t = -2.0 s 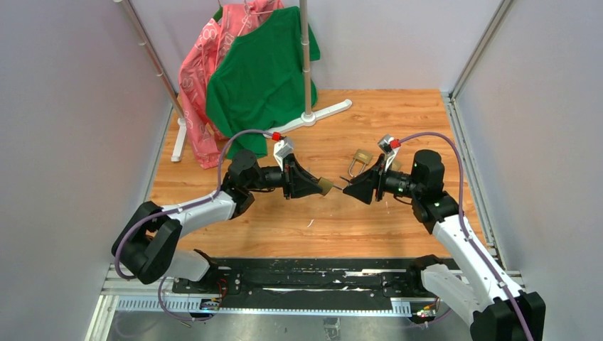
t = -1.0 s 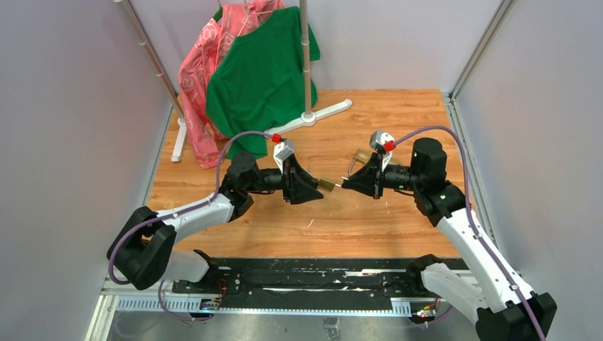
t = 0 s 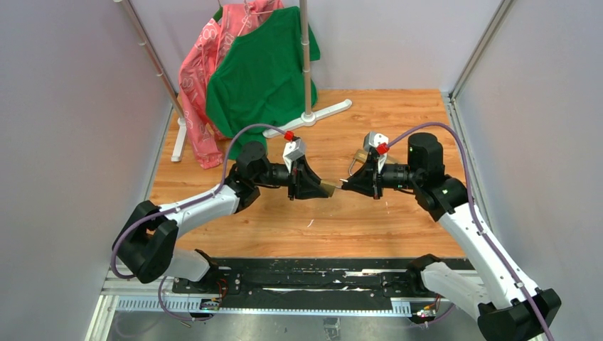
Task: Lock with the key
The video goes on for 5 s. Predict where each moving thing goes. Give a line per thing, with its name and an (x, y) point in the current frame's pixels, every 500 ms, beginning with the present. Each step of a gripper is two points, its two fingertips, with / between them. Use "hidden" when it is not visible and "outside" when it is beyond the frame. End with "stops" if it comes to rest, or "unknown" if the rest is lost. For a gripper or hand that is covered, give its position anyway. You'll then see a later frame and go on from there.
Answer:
small brass padlock: (331, 187) (327, 169) (325, 165) (326, 168) (327, 174) (329, 180) (332, 185) (334, 192) (322, 209) (315, 214) (315, 217)
robot's left gripper: (329, 190)/(329, 193) (322, 163)/(323, 165) (316, 161)/(317, 164) (322, 165)/(322, 168) (324, 172)/(324, 175) (327, 184)/(327, 186) (330, 185)/(329, 187) (334, 191)/(334, 194) (320, 208)/(320, 211) (311, 215)/(311, 217) (310, 219)/(310, 222)
robot's right gripper: (342, 185)/(342, 184) (340, 205)/(344, 191) (337, 165)/(347, 159) (336, 168)/(339, 164) (338, 174)/(338, 173) (337, 187)/(337, 186) (332, 187)/(332, 186) (328, 198)/(329, 197) (320, 212)/(320, 211) (313, 218)/(314, 216) (316, 218)/(318, 212)

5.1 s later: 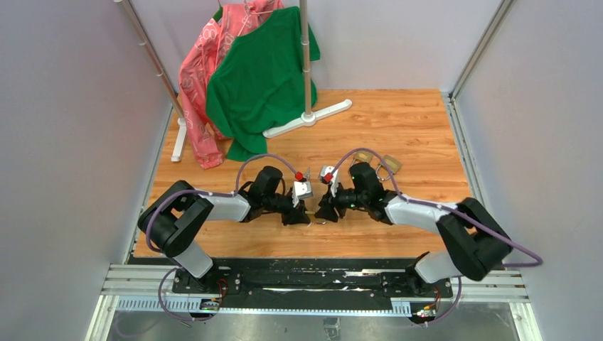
small brass padlock: (316, 218) (324, 189) (324, 181) (323, 179) (325, 186) (330, 196) (333, 199) (332, 204) (325, 212) stops
robot's left gripper: (310, 218)/(311, 221) (320, 192)/(320, 194) (322, 182)/(323, 184) (322, 183)/(323, 185) (320, 175)/(325, 192) (321, 187)/(320, 208) (332, 197)/(333, 210) (330, 198)/(332, 211) (322, 207)/(324, 222) (325, 210)/(327, 223) (328, 216)/(329, 219)
robot's right gripper: (315, 215)/(318, 205) (338, 190)/(346, 174) (337, 182)/(343, 174) (332, 178)/(333, 176) (336, 181)/(336, 180) (337, 193)/(337, 193) (339, 196)/(339, 196) (338, 202)/(338, 201) (333, 211)/(333, 211) stops

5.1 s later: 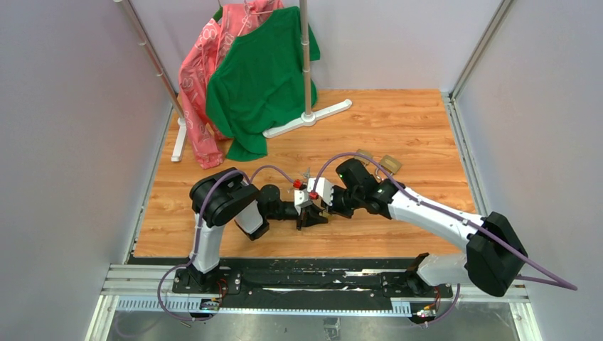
robot's right gripper: (328, 211)/(328, 211) (327, 211)/(327, 211) (329, 230)/(329, 214) (327, 212)/(329, 197) (328, 219)/(331, 213) (331, 213)/(332, 213) (331, 213)/(331, 213) (329, 213)/(329, 213) (330, 215)/(330, 215) (329, 216)/(329, 216) (318, 211)/(318, 211)

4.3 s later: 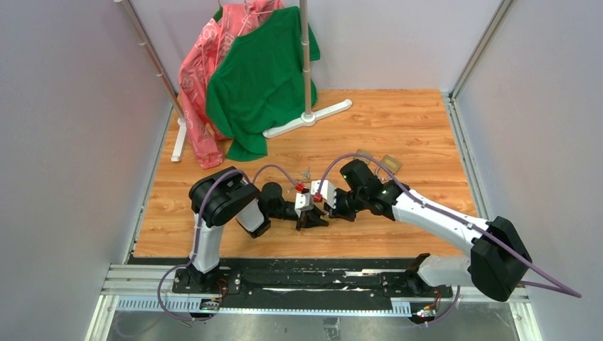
small brass padlock: (327, 216) (324, 217) (321, 219) (320, 220) (315, 219) (305, 216) (306, 217) (307, 219) (309, 217) (312, 217) (321, 218)
robot's left gripper: (330, 221)/(329, 223) (327, 219)/(327, 221) (320, 219)/(320, 220) (321, 221)/(321, 223) (320, 223)/(320, 225) (308, 221)/(308, 223) (302, 221)/(302, 223) (309, 221)/(309, 223) (311, 220)/(311, 222) (310, 219)/(311, 220) (322, 223)/(323, 224)
robot's right gripper: (330, 216)/(330, 216) (325, 212)/(325, 212) (312, 212)/(312, 212) (317, 214)/(317, 214) (318, 215)/(318, 215) (307, 213)/(307, 213) (308, 214)/(308, 214) (315, 219)/(315, 219) (314, 214)/(315, 214) (312, 210)/(313, 210) (327, 217)/(327, 217)

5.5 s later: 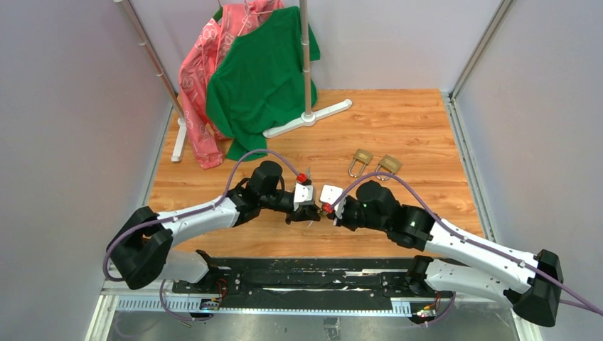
small brass padlock: (319, 214) (317, 211) (319, 211) (319, 212) (320, 212) (322, 210) (325, 208) (326, 208) (326, 208) (327, 207) (342, 191)
robot's left gripper: (320, 214)/(320, 216) (317, 213)/(317, 215) (318, 214)/(318, 216) (319, 216)/(318, 218) (319, 216)/(318, 218) (320, 216)/(319, 222) (314, 212)/(314, 220) (317, 208)/(317, 214) (318, 210)/(318, 213) (319, 213)/(319, 213) (304, 215)/(304, 215)
robot's right gripper: (327, 215)/(328, 211) (323, 224)/(325, 213) (328, 222)/(332, 202) (324, 214)/(325, 208) (322, 214)/(323, 208) (324, 212)/(324, 212) (332, 205)/(332, 205) (332, 206)/(332, 205) (332, 206)/(332, 205) (332, 204)/(332, 204) (350, 187)/(350, 187)

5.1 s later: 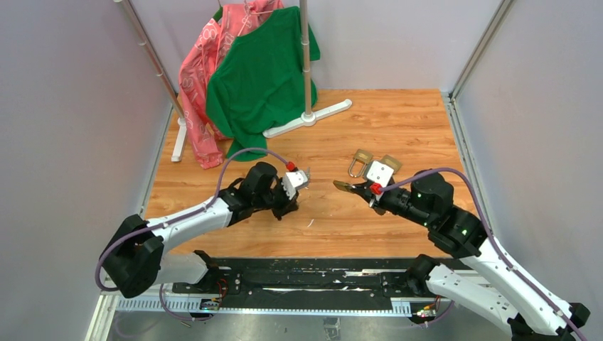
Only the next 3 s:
small brass padlock: (346, 187) (341, 189) hidden hidden hidden hidden (336, 166)
robot's left gripper: (298, 208)/(298, 208) (280, 187)/(281, 188) (277, 179)/(295, 194) (256, 180)/(281, 191) (241, 183)/(267, 188) (244, 183)/(270, 189) (233, 171)/(260, 175)
robot's right gripper: (352, 186)/(352, 186) (346, 188)/(346, 187) (349, 179)/(349, 179) (333, 148)/(333, 148) (333, 158)/(333, 158) (334, 179)/(338, 159) (380, 140)/(405, 131)

